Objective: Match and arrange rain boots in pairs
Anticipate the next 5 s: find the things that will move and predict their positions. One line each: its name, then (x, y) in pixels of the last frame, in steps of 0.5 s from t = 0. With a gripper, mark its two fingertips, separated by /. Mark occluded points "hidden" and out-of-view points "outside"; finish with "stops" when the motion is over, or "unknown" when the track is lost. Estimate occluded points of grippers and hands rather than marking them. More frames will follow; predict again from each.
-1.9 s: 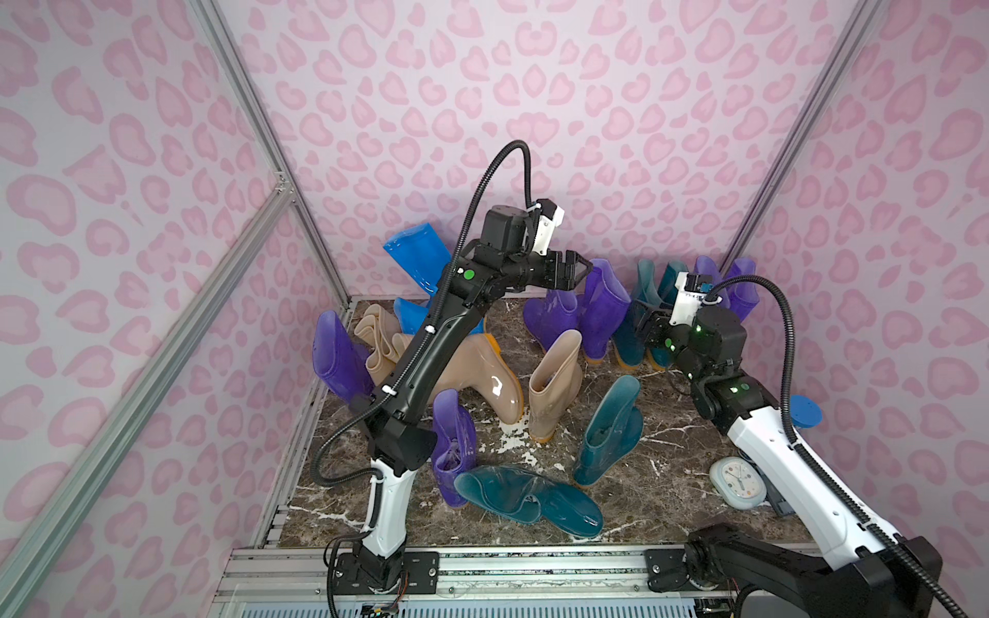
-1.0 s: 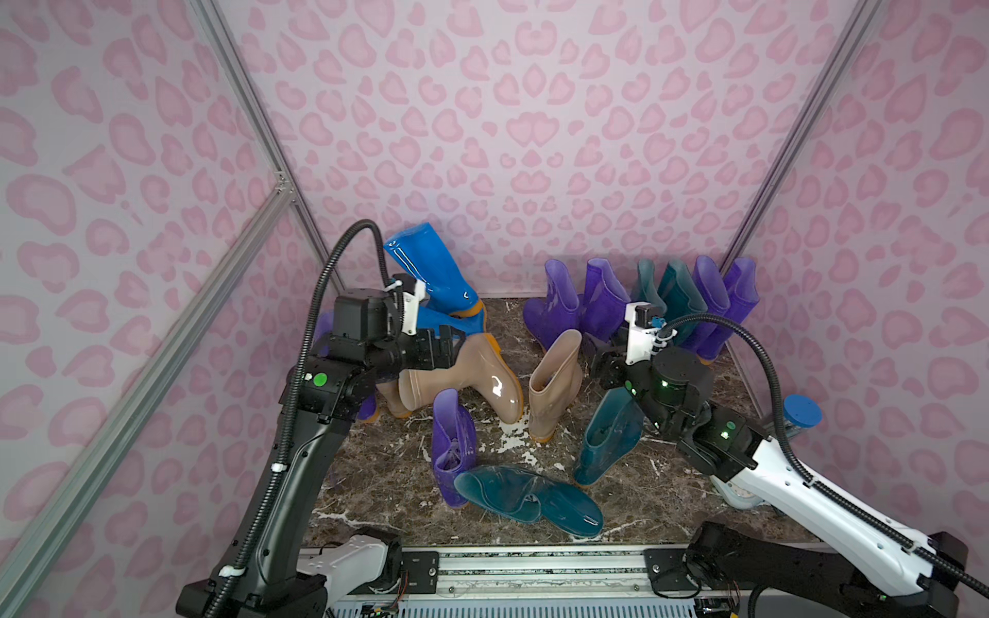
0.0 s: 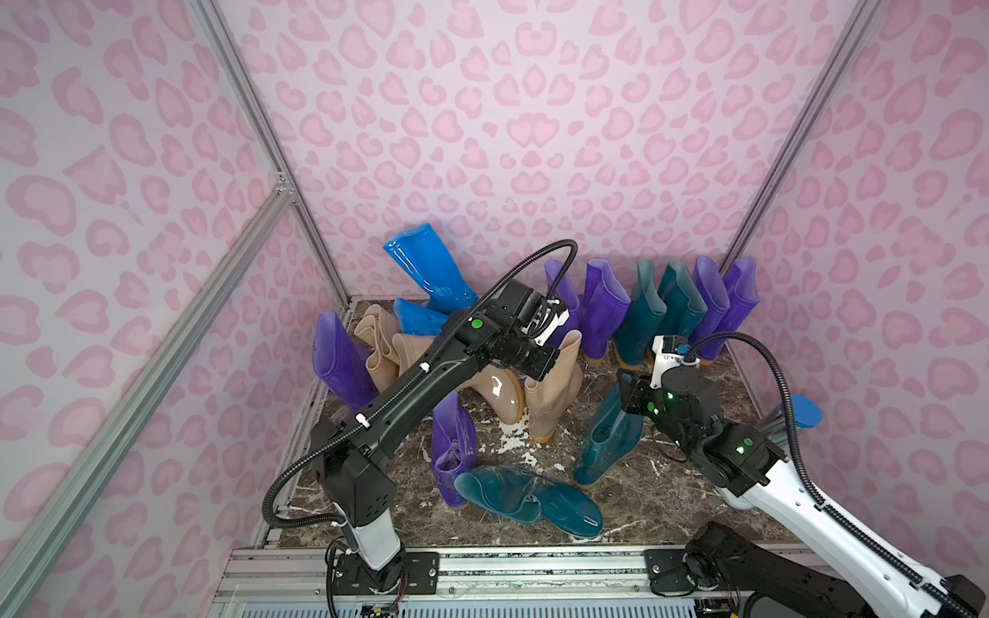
beige rain boot: (555, 385) (543, 378) (534, 374) (539, 379) (539, 379) (539, 379) (542, 379) (546, 380) (553, 382) (576, 394) (578, 396)
beige rain boot with paper stuffing: (467, 372) (467, 372) (467, 372) (467, 372) (467, 372) (467, 372) (467, 372) (467, 372) (474, 369) (494, 358) (484, 368)
teal rain boot: (610, 430) (626, 415) (638, 403) stops
robot's left gripper: (551, 364)/(552, 364) (527, 351)/(529, 352) (529, 341)/(531, 341) (528, 345)/(550, 346) (402, 345)/(445, 342) (412, 389)/(435, 387) (421, 383)/(429, 383) (403, 385)/(430, 384) (444, 363)/(446, 363) (496, 330)/(497, 330) (504, 331)/(512, 331)
robot's right gripper: (620, 371)/(632, 373) (667, 352)/(669, 352) (659, 348)/(669, 350) (629, 328)/(652, 328) (548, 349)/(578, 338) (520, 363)/(555, 349) (545, 359)/(552, 357) (557, 354)/(558, 354) (571, 351)/(572, 350) (586, 349)/(586, 349) (568, 355)/(587, 346)

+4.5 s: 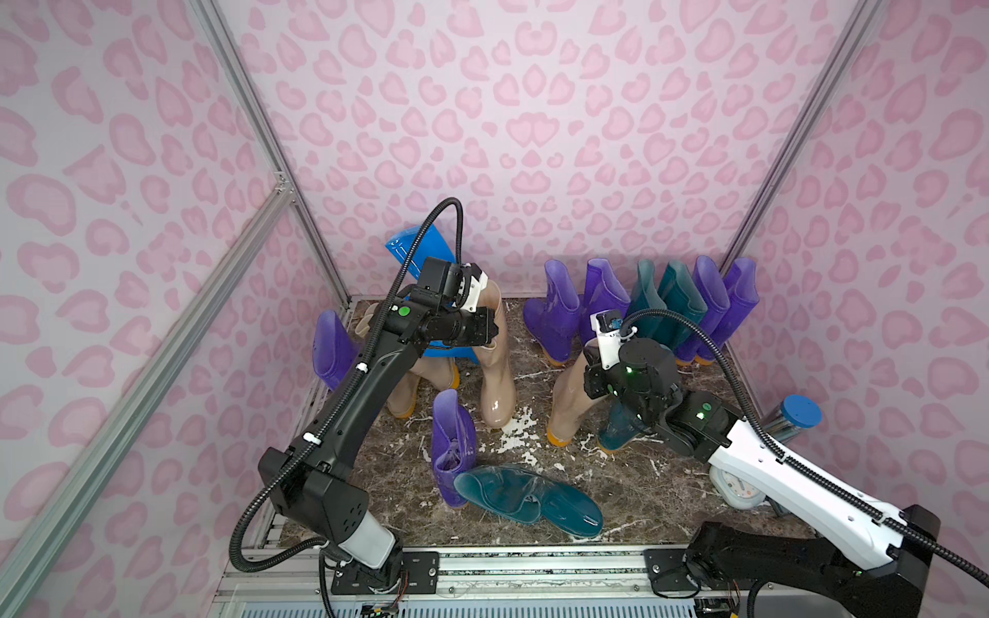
beige rain boot with paper stuffing: (494, 358) (484, 368) (473, 378) (462, 388) (462, 388) (463, 388) (468, 385) (468, 385) (480, 376) (496, 368) (508, 363)
robot's left gripper: (496, 330)/(497, 330) (504, 331)/(512, 331) (513, 313)/(520, 313) (498, 312)/(505, 311) (412, 391)/(427, 388) (408, 430)/(432, 421) (410, 419)/(431, 402) (424, 407)/(427, 405) (446, 363)/(447, 362) (492, 324)/(493, 324) (502, 311)/(503, 310)
robot's right gripper: (586, 349)/(586, 349) (568, 355)/(587, 346) (508, 383)/(538, 358) (486, 393)/(515, 363) (484, 392)/(512, 364) (494, 376)/(524, 351) (502, 379)/(532, 355) (502, 377)/(532, 353) (506, 372)/(536, 350) (499, 371)/(530, 347) (491, 378)/(520, 351)

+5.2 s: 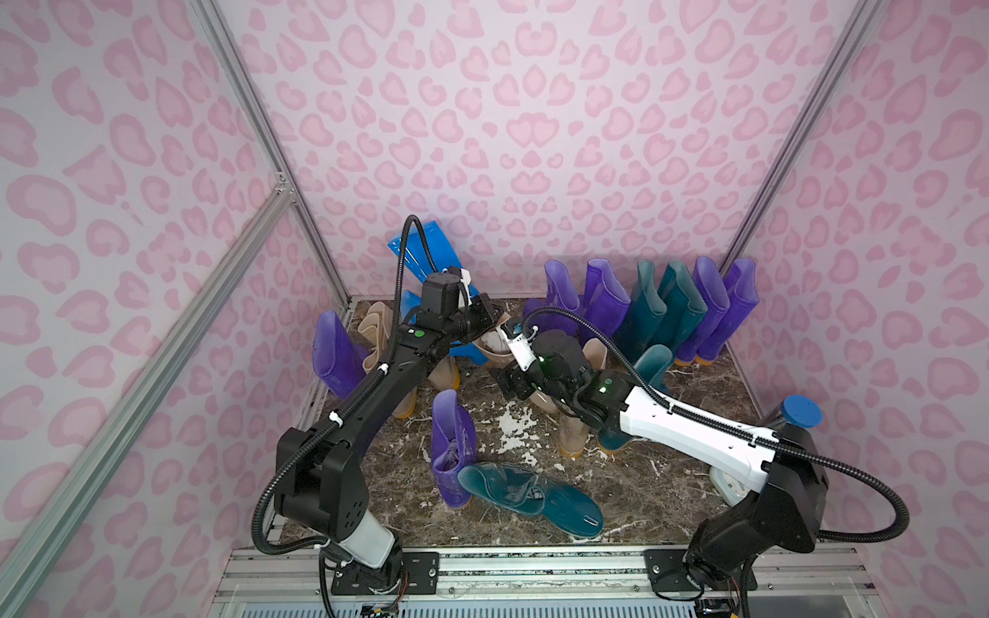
beige rain boot with paper stuffing: (513, 362) (519, 365) (521, 370) (522, 382) (524, 381) (512, 384) (477, 394) (499, 373) (516, 361) (501, 386) (505, 397)
robot's left gripper: (503, 311)/(503, 310) (493, 305)/(506, 296) (469, 301)/(492, 299) (481, 338)/(504, 360) (491, 353)/(505, 370) (491, 367)/(492, 367) (481, 360)/(482, 360) (501, 328)/(502, 329) (511, 306)/(512, 306) (506, 347)/(506, 348) (526, 372)/(527, 372)
robot's right gripper: (490, 369)/(520, 345) (508, 347)/(511, 345) (526, 356)/(527, 355) (524, 359)/(525, 358) (526, 358)/(527, 357) (520, 349)/(531, 341) (552, 326)/(572, 316) (564, 332)/(588, 324) (567, 335)/(590, 327) (573, 332)/(597, 325) (562, 361)/(588, 356)

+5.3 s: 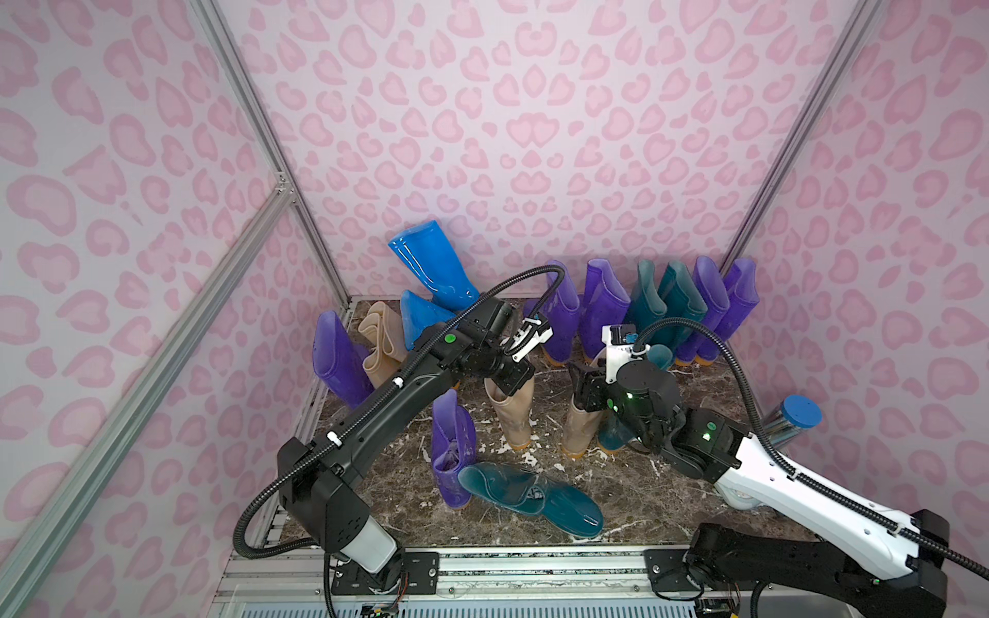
beige rain boot: (586, 405) (586, 405) (586, 405) (586, 403) (586, 402) (577, 402) (562, 404) (553, 401) (554, 387) (546, 388) (546, 388)
robot's left gripper: (531, 375)/(532, 376) (513, 347)/(536, 365) (474, 370)/(499, 390) (466, 367)/(492, 385) (464, 366)/(491, 382) (468, 368)/(493, 383) stops
robot's right gripper: (570, 365)/(598, 361) (573, 376)/(602, 374) (561, 394)/(591, 394) (553, 395)/(587, 394) (571, 403)/(607, 406) (561, 385)/(605, 388) (581, 383)/(583, 383) (561, 375)/(562, 375) (554, 362)/(556, 361) (546, 371)/(548, 370) (578, 341)/(602, 335)

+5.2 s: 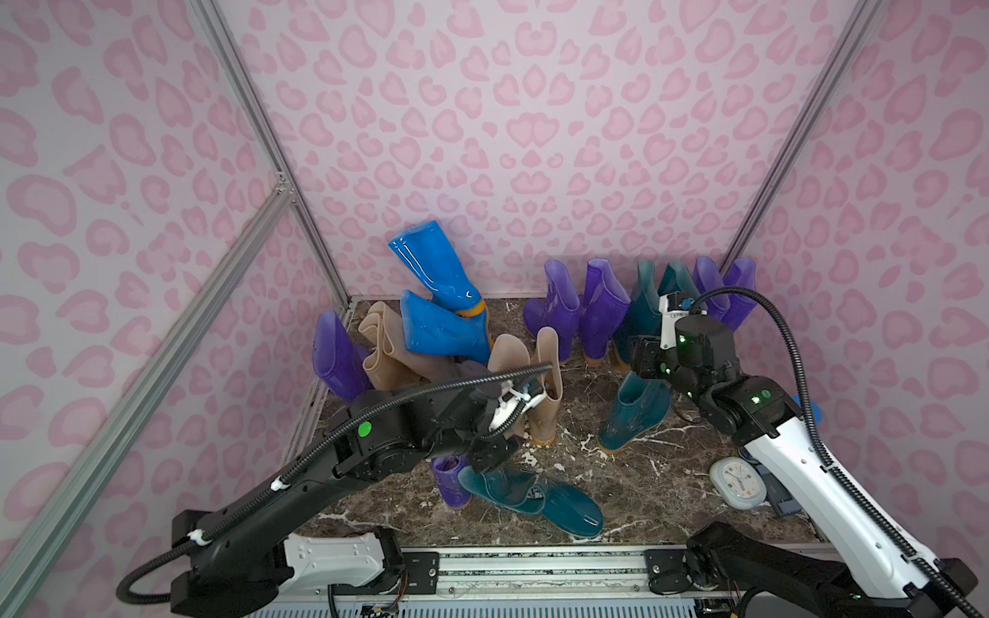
teal rain boot: (637, 403) (637, 403) (637, 403) (637, 403) (644, 403) (661, 405) (674, 408) (667, 403) (655, 402) (646, 402) (642, 403)
teal rain boot: (533, 497) (533, 497) (539, 503) (571, 530) (597, 524) (592, 480) (568, 463) (603, 437) (607, 421) (605, 410) (604, 405)
robot's left gripper: (506, 412)/(523, 442) (503, 477)/(511, 519) (513, 499)/(513, 500) (549, 487)/(550, 490) (561, 487)/(561, 490) (584, 448)/(585, 450) (589, 449)/(591, 450) (626, 401)/(628, 402) (627, 381)/(629, 381) (626, 384)/(628, 384) (617, 381)/(619, 381)
robot's right gripper: (629, 340)/(654, 341) (647, 341)/(673, 345) (648, 341)/(675, 345) (638, 345)/(669, 351) (660, 354)/(661, 354) (691, 361)/(693, 361) (696, 363)/(697, 363) (674, 363)/(676, 363) (658, 362)/(659, 362) (646, 355)/(647, 355) (642, 358)/(643, 358)

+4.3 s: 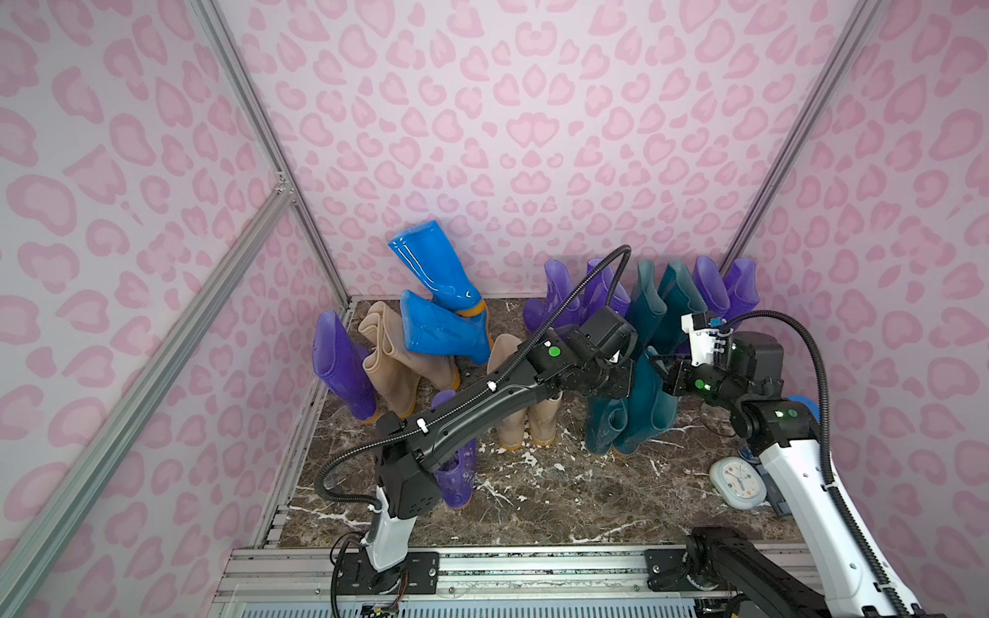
blue rain boot: (436, 269) (436, 269) (436, 269) (436, 269) (436, 269) (436, 269) (436, 269) (439, 269) (441, 269) (455, 265) (484, 249)
robot's left gripper: (627, 386)/(629, 386) (621, 381)/(623, 381) (617, 374)/(622, 373) (598, 344)/(625, 344) (450, 329)/(483, 326) (384, 356)/(415, 343) (405, 283)/(431, 267) (426, 244)/(454, 224) (433, 256)/(451, 248) (471, 248)/(472, 248) (483, 219)/(485, 219)
robot's right gripper: (650, 359)/(651, 359) (643, 351)/(644, 351) (641, 356)/(655, 356) (650, 350)/(674, 351) (615, 338)/(638, 334) (514, 355)/(542, 339) (542, 336)/(572, 324) (562, 337)/(594, 326) (568, 340)/(598, 330) (568, 338)/(596, 328) (571, 326)/(600, 316)

